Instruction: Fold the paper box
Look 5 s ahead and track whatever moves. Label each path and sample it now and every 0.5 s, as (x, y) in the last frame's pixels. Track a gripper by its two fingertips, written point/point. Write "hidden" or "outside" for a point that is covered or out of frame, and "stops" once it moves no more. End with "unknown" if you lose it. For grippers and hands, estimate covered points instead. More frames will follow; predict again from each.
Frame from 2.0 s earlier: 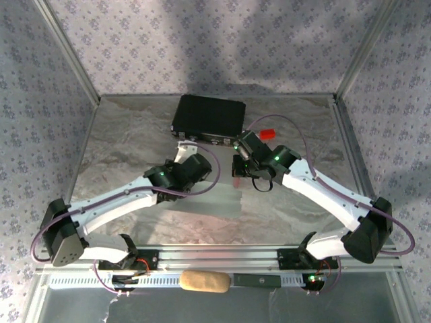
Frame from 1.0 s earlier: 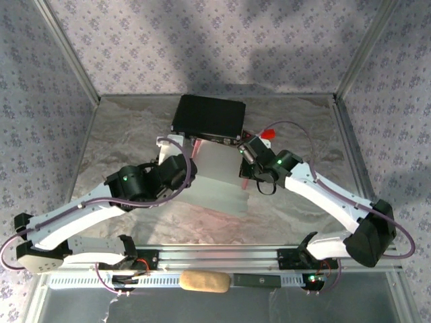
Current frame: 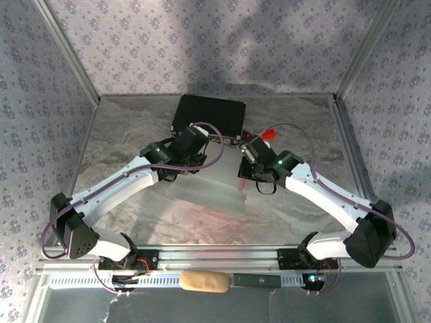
pink paper box: (212, 177) (212, 176) (212, 175) (212, 174) (214, 172) (216, 171) (218, 170) (218, 170) (215, 175) (211, 179) (210, 179)
robot's left gripper: (182, 148)/(198, 157) (185, 150)/(194, 156) (189, 153)/(193, 155) (190, 153)/(190, 153) (181, 149)/(198, 155) (186, 154)/(209, 157) (189, 177)/(207, 175) (197, 180)/(209, 177) (205, 179)/(205, 179) (194, 176)/(194, 176) (184, 165)/(184, 165)
robot's right gripper: (246, 170)/(247, 170) (247, 170)/(247, 170) (246, 170)/(247, 170) (245, 169)/(246, 169) (247, 170)/(247, 170) (249, 172)/(249, 172) (250, 174)/(250, 175) (250, 175)/(250, 176) (250, 180)/(250, 181) (239, 170)/(256, 184) (243, 169)/(253, 175)

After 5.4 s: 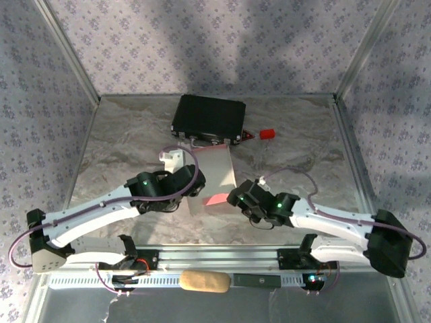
pink paper box: (209, 178) (207, 174) (205, 172) (202, 173) (198, 175) (196, 173) (197, 172) (198, 172) (207, 175) (210, 177) (210, 180)
robot's left gripper: (186, 176)/(186, 176) (188, 175)/(188, 175) (188, 177)/(188, 177) (187, 180)/(188, 180) (187, 181)/(187, 181) (188, 180)/(188, 180) (193, 182)/(193, 182) (197, 186)/(197, 186) (195, 189)/(195, 189) (194, 190)/(194, 190) (189, 177)/(189, 177)
robot's right gripper: (232, 199)/(246, 209) (226, 190)/(231, 196) (225, 189)/(229, 194) (220, 191)/(223, 194) (220, 193)/(221, 195) (215, 191)/(216, 192) (215, 192)/(216, 192) (215, 192)/(216, 192) (219, 197)/(228, 203) (228, 195)/(238, 203) (258, 166)/(268, 174)

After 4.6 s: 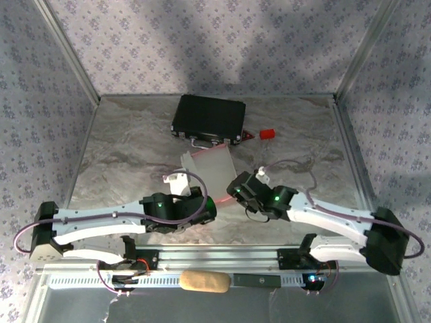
pink paper box: (209, 177) (209, 184) (207, 200) (209, 185) (211, 192) (211, 192) (211, 192) (212, 192) (212, 192) (213, 191) (214, 189)
robot's left gripper: (194, 189)/(194, 189) (189, 173)/(189, 173) (204, 177)/(204, 177) (209, 165)/(209, 165) (215, 157)/(216, 168) (185, 138)/(196, 150) (158, 178)/(173, 184) (167, 176)/(180, 180) (173, 177)/(183, 181) (179, 180)/(183, 182) (182, 180)/(185, 181)
robot's right gripper: (232, 188)/(242, 197) (263, 162)/(274, 168) (258, 160)/(268, 161) (253, 165)/(263, 166) (252, 168)/(263, 168) (247, 173)/(258, 171) (241, 175)/(251, 172) (240, 177)/(248, 174) (238, 176)/(245, 173) (237, 176)/(241, 174) (240, 174)/(240, 174)

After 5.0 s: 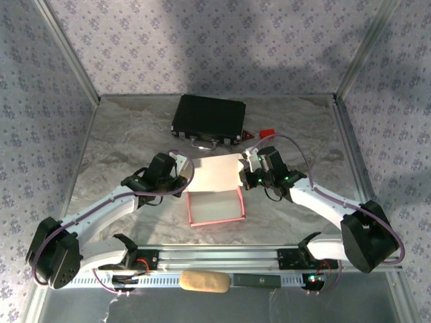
pink paper box: (214, 189) (213, 185) (210, 172) (209, 175) (209, 179) (209, 183) (209, 187) (212, 191) (214, 195) (218, 188) (220, 188)
robot's left gripper: (182, 180)/(185, 181) (183, 177)/(184, 177) (184, 162)/(184, 162) (182, 164)/(183, 164) (183, 168)/(183, 168) (181, 177)/(181, 177) (183, 181)/(183, 181) (183, 181)/(183, 181) (190, 187)/(190, 187) stops
robot's right gripper: (240, 174)/(240, 174) (239, 172)/(239, 172) (236, 161)/(236, 161) (233, 162)/(234, 162) (233, 166)/(233, 166) (231, 171)/(232, 171) (233, 173)/(233, 173) (233, 176)/(233, 176) (235, 191)/(235, 191) (233, 189)/(244, 189) (270, 164)/(281, 170)

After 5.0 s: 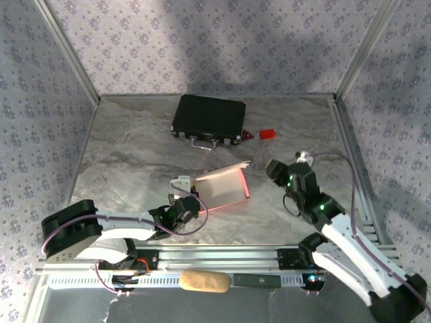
pink paper box: (220, 188) (221, 186) (221, 185) (222, 183) (222, 182) (224, 184) (224, 186) (223, 185) (223, 183) (221, 181) (217, 179)
robot's left gripper: (191, 185)/(191, 185) (190, 182)/(190, 182) (190, 180)/(190, 180) (192, 178)/(192, 178) (193, 177)/(193, 177) (196, 178)/(196, 178) (197, 181)/(197, 181) (197, 178)/(197, 178) (197, 176)/(197, 176) (199, 177)/(199, 177) (198, 185)/(198, 185)
robot's right gripper: (271, 164)/(281, 169) (253, 162)/(257, 165) (244, 151)/(248, 153) (247, 163)/(249, 164) (246, 166)/(248, 167) (248, 169)/(249, 170) stops

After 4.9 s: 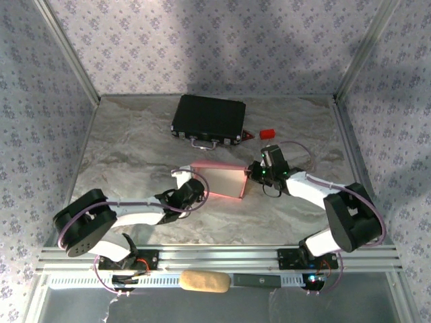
pink paper box: (218, 179) (216, 179) (217, 178) (219, 177) (220, 177) (220, 175) (218, 167) (217, 159) (211, 169) stops
robot's left gripper: (197, 185)/(197, 185) (193, 180)/(207, 179) (173, 173)/(186, 174) (182, 168)/(193, 172) (179, 168)/(190, 172) (181, 167)/(192, 171) (186, 163)/(195, 167) (173, 148)/(184, 150) (185, 144)/(193, 146) (192, 145)/(197, 147) (190, 147)/(195, 149)
robot's right gripper: (248, 172)/(249, 173) (255, 170)/(261, 172) (252, 166)/(261, 167) (244, 170)/(253, 169) (245, 164)/(252, 164) (245, 164)/(250, 163) (246, 164)/(248, 164) (244, 164)/(244, 164) (239, 171)/(239, 171) (240, 169)/(241, 169) (242, 162)/(242, 162)

